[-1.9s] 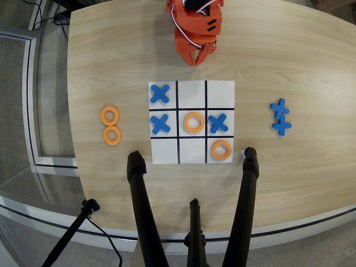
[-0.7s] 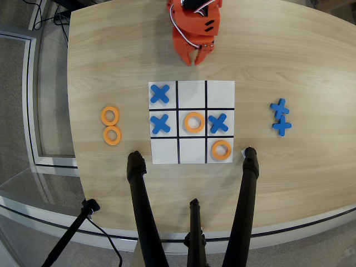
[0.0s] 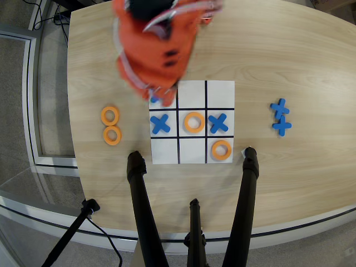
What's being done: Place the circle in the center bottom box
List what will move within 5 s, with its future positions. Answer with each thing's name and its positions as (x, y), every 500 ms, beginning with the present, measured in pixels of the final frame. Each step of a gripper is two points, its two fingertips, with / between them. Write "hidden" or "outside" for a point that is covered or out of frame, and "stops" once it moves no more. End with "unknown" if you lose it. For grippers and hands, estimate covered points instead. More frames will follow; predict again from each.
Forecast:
gripper: (152, 98)/(161, 102) (104, 111)/(110, 116) (108, 117)/(114, 122) (110, 117)/(121, 124) (112, 115)/(121, 122) (113, 119)/(123, 126) (111, 117)/(121, 124) (116, 104)/(126, 110) (123, 89)/(133, 96) (120, 95)/(121, 96) (123, 100)/(125, 101)

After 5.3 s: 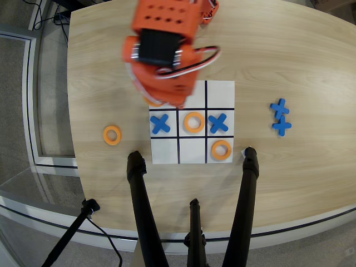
orange ring: (156, 93) (170, 93) (184, 92) (190, 92) stops
gripper: (166, 97)/(168, 97) (196, 95)/(197, 96) (197, 90)/(199, 90) (198, 92)/(202, 93) (196, 100)/(210, 103) (197, 66)/(211, 67) (192, 65)/(193, 65) (140, 34)/(140, 34) (136, 12)/(136, 13) stops

